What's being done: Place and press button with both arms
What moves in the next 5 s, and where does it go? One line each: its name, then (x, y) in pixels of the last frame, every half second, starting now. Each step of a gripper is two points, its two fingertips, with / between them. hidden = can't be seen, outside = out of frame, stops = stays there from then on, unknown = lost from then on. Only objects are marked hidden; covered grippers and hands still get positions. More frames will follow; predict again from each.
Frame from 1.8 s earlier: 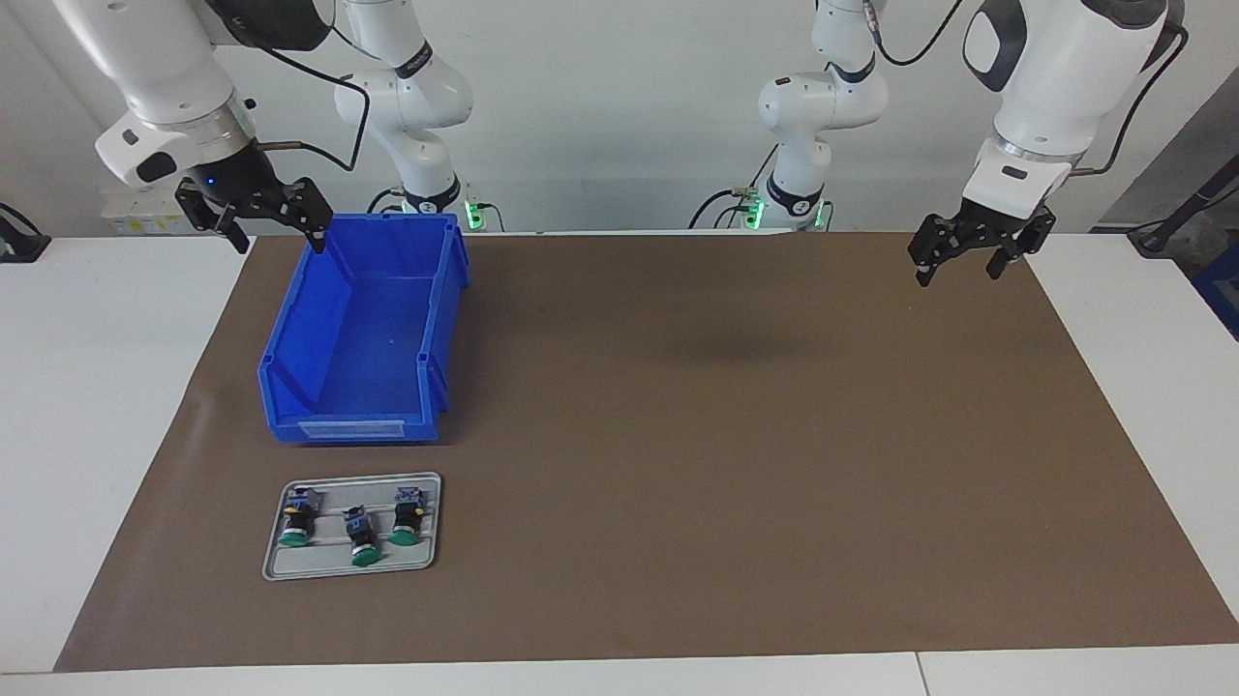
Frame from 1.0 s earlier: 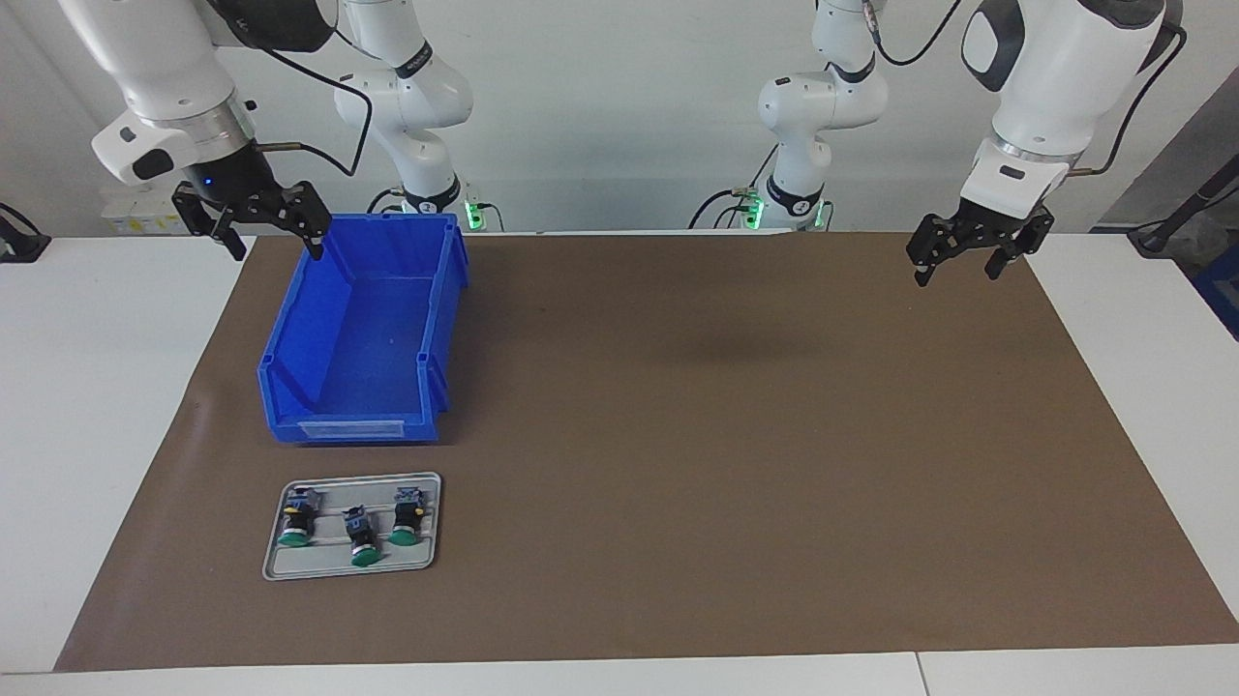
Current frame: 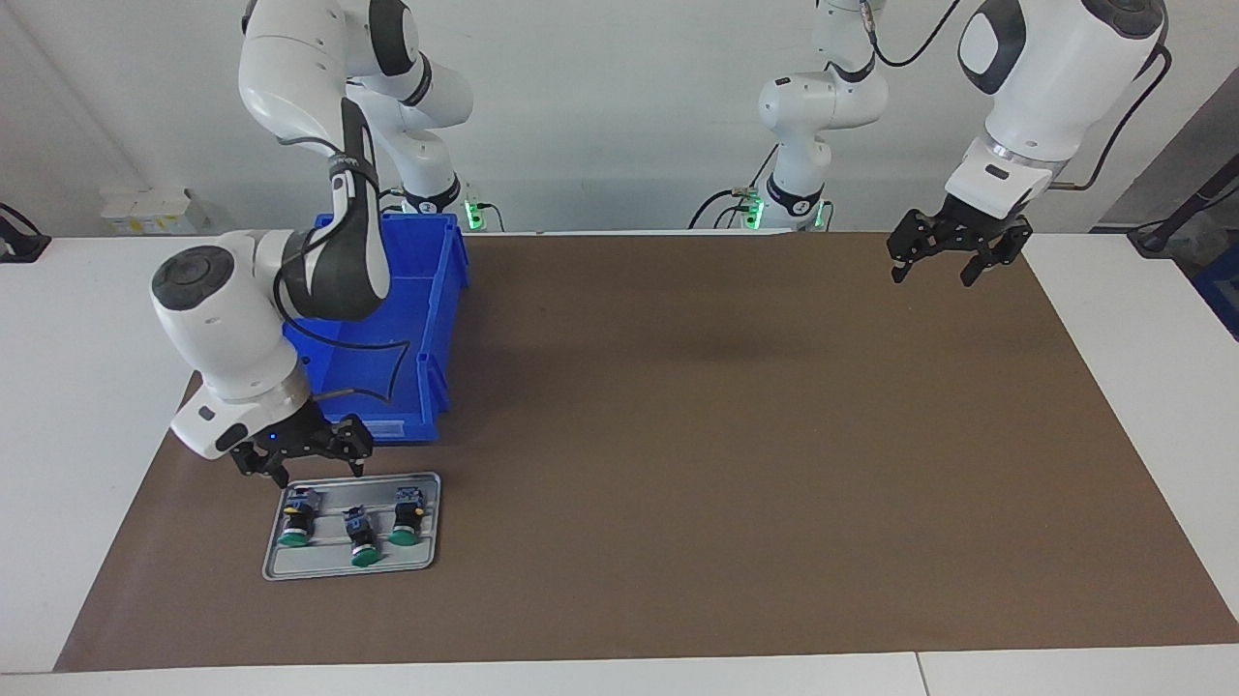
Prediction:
green-capped push button: (360, 536) (360, 536) (358, 537) (354, 536) (359, 524) (446, 485) (605, 409) (647, 408) stops
robot's right gripper: (288, 483)/(357, 473) (310, 525)/(371, 505) (325, 523)/(376, 506) (339, 525)/(361, 519) (358, 495)/(377, 502) (476, 463)/(485, 479) (631, 399)/(635, 415) (670, 407)/(670, 421) (673, 406)/(673, 419) (675, 392)/(682, 423) (617, 368)/(635, 405)

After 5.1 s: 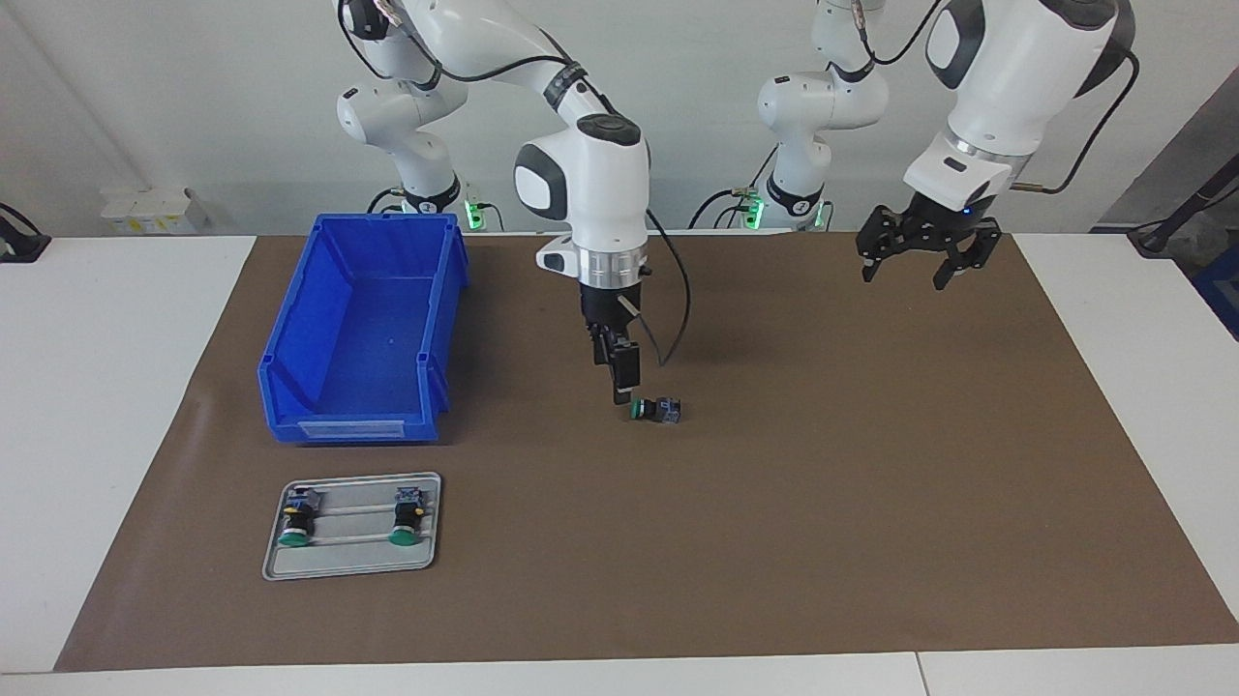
robot's left gripper: (868, 277)/(935, 283) (727, 322)/(791, 343) (672, 347)/(718, 385) (630, 370)/(652, 414) (639, 375)/(649, 420) (632, 378)/(638, 421) (631, 384)/(637, 426) (633, 387)/(638, 426) (636, 402)/(638, 421) (636, 406)/(637, 423) (648, 415)/(654, 434)
robot's right gripper: (597, 365)/(616, 402) (459, 361)/(501, 393) (287, 315)/(352, 327) (242, 252)/(311, 263) (245, 250)/(312, 261) (249, 247)/(318, 255) stops

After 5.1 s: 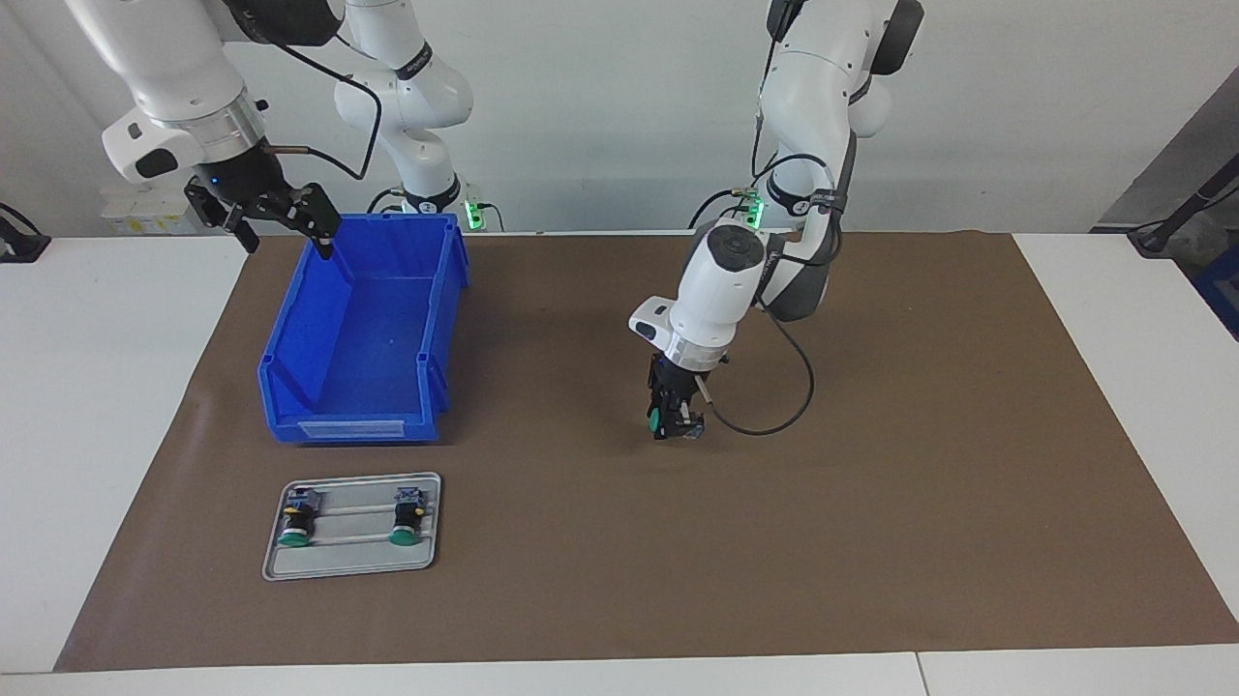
green-capped push button: (676, 423) (695, 414) (715, 404) (733, 394) (720, 379) stops
robot's left gripper: (654, 419)/(660, 438) (691, 419)/(703, 441) (714, 404)/(725, 426) (716, 386)/(726, 407) (703, 370)/(712, 392) (709, 365)/(718, 387) (708, 369)/(716, 391) (701, 373)/(709, 394) (698, 368)/(705, 389) stops

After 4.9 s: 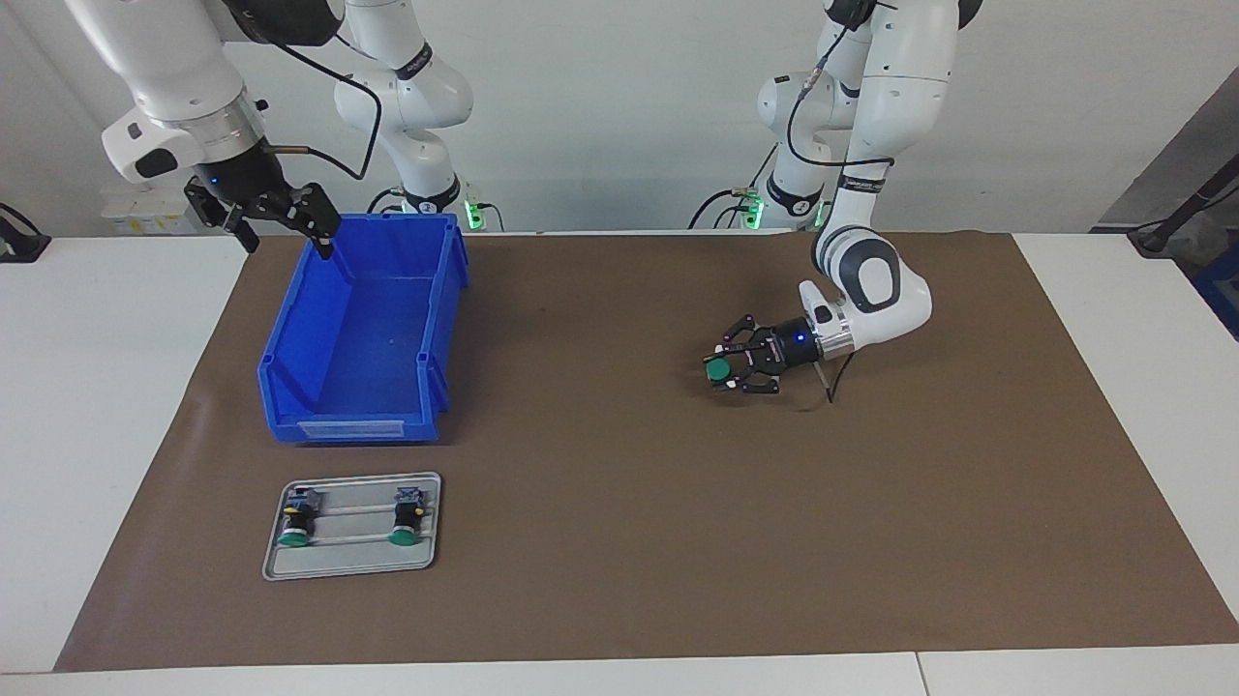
robot's left gripper: (706, 365)/(713, 385) (708, 364)/(715, 386) (710, 360)/(722, 391) (714, 363)/(728, 397) (722, 371)/(739, 409) (723, 353)/(744, 392) (736, 322)/(767, 363) (760, 288)/(805, 322) (796, 267)/(851, 281) (831, 258)/(889, 263) (832, 258)/(892, 257)

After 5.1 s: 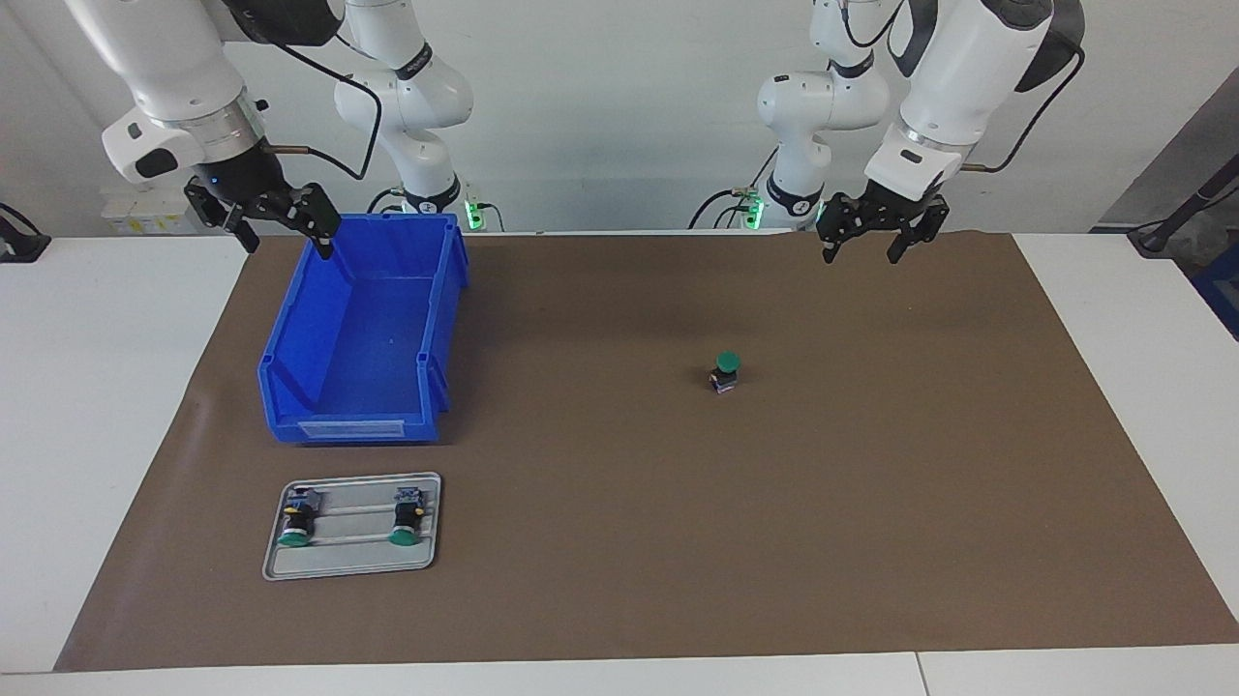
robot's left gripper: (831, 257)/(892, 257) (806, 280)/(864, 282) (773, 333)/(795, 332) (758, 352)/(758, 352) (742, 360)/(742, 360) (739, 365)/(740, 365) (736, 370)/(736, 369) (743, 362)/(743, 361) (818, 330)/(819, 330) (883, 291)/(920, 285) (877, 285)/(940, 279)

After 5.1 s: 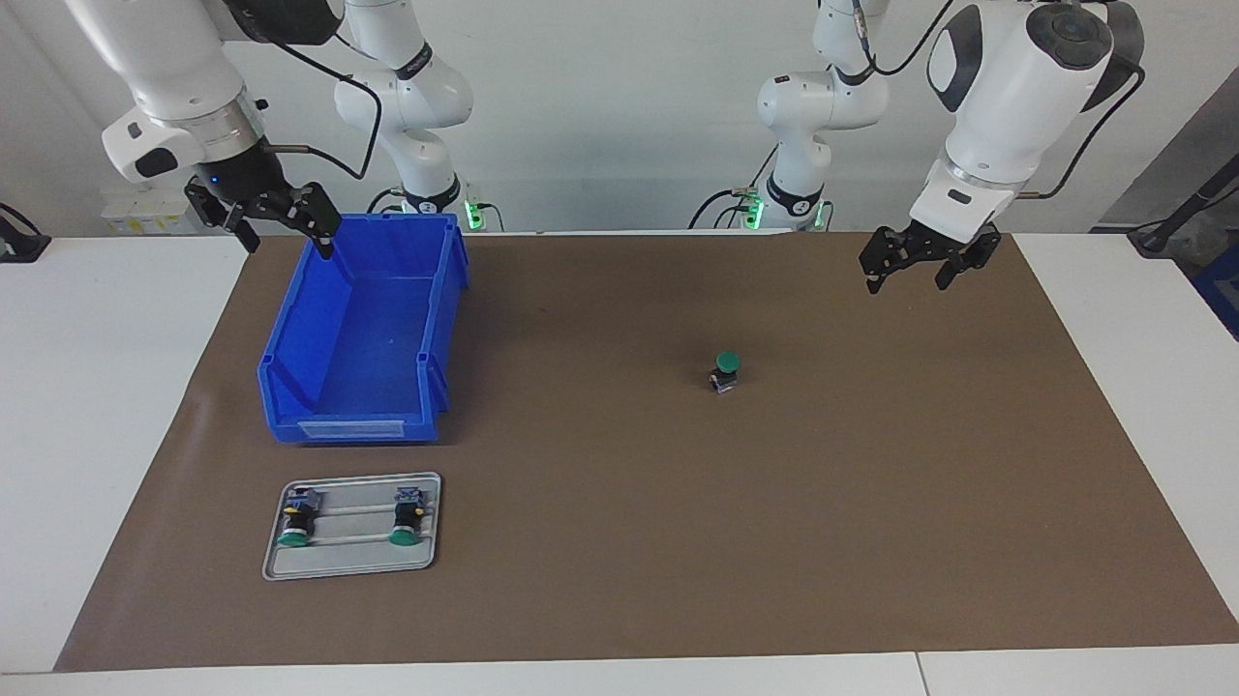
green-capped push button: (724, 373) (724, 373) (724, 373) (724, 373) (724, 373) (724, 373) (711, 377) (588, 397) (390, 393) (369, 385) (369, 377)
robot's right gripper: (257, 247)/(326, 253) (383, 261)/(453, 261) (603, 341)/(663, 333) (689, 368)/(741, 353) (707, 379)/(756, 362) (715, 382)/(740, 373) (715, 385)/(735, 378) (584, 407)/(611, 404) (368, 401)/(399, 398) (342, 386)/(369, 384) (358, 379)/(382, 377)

